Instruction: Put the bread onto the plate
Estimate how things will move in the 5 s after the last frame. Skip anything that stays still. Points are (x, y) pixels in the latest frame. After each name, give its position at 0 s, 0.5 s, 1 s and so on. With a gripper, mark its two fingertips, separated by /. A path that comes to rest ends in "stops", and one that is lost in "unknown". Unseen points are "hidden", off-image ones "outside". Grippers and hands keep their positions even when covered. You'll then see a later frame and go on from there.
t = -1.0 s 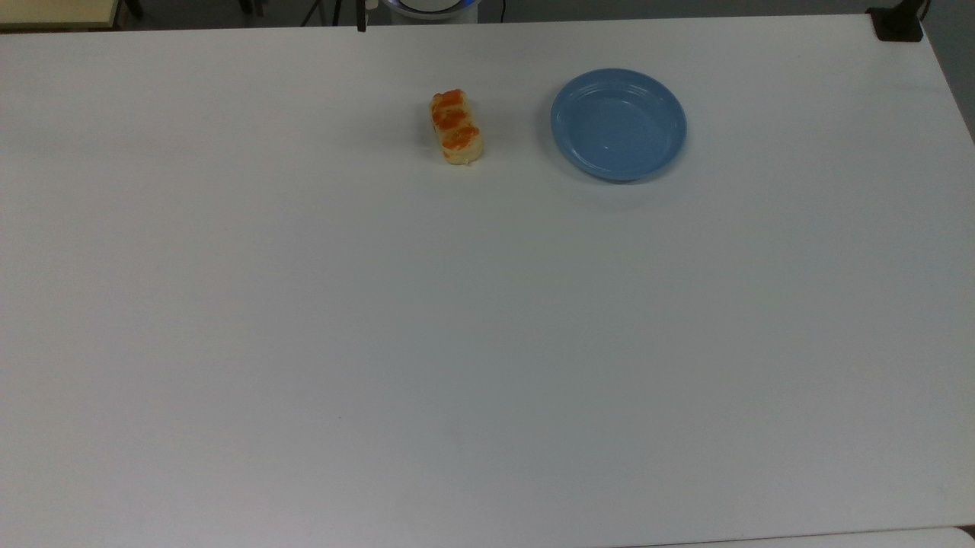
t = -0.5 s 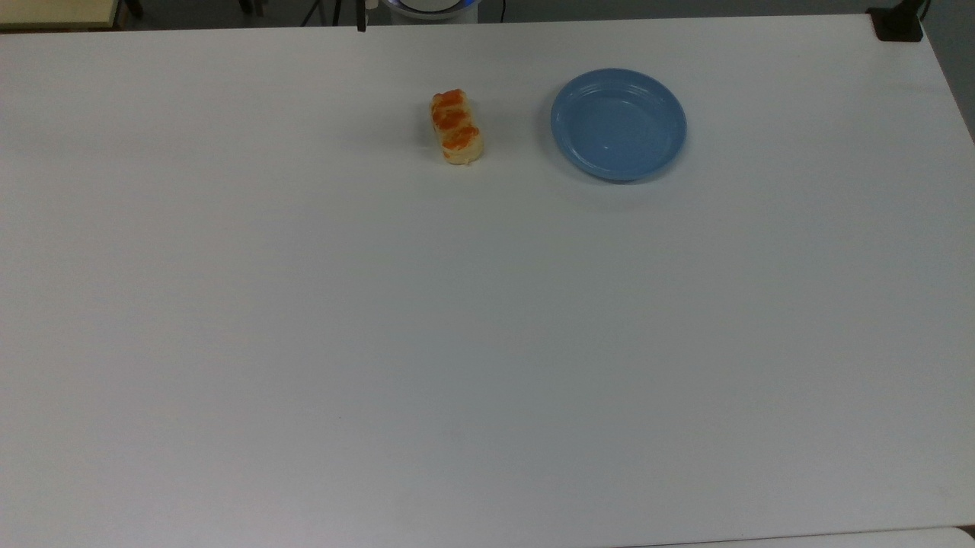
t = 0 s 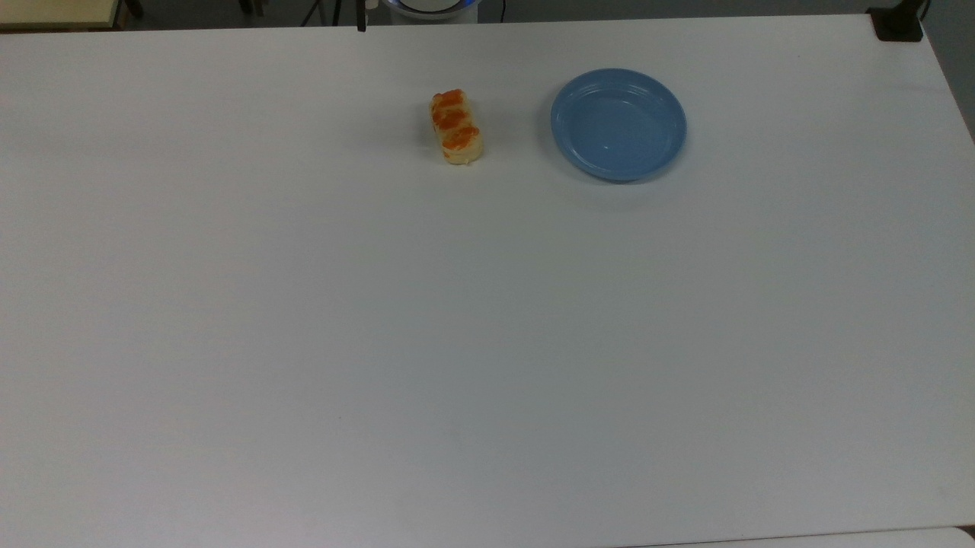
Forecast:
golden bread roll: (457, 128) (457, 128) (457, 128) (457, 128) (457, 128) (457, 128) (457, 128) (457, 128) (457, 128) (462, 127) (502, 97)
gripper: (260, 15)/(356, 25) (260, 15)/(356, 25) (260, 16)/(356, 26) (261, 17)/(357, 25) (263, 12)/(358, 21) (309, 1)/outside (389, 42)/(458, 18) (421, 113)/(481, 91) (435, 148)/(491, 127) (450, 152)/(480, 141) (497, 117)/(509, 113)

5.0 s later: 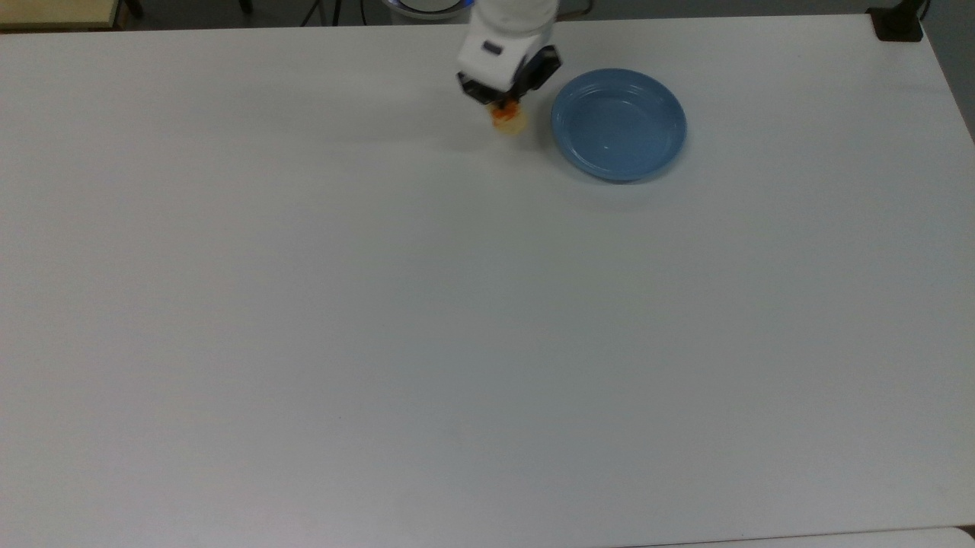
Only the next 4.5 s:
golden bread roll: (501, 97) (591, 86) (610, 118) (610, 125) stops
gripper: (496, 117)/(508, 114) (592, 95)/(604, 92) (613, 132)/(625, 131) (605, 134)/(636, 131) (591, 132)/(652, 125) (536, 89)/(609, 93) (351, 36)/(438, 55) (255, 27)/(349, 34) (226, 13)/(321, 19) (226, 9)/(321, 14)

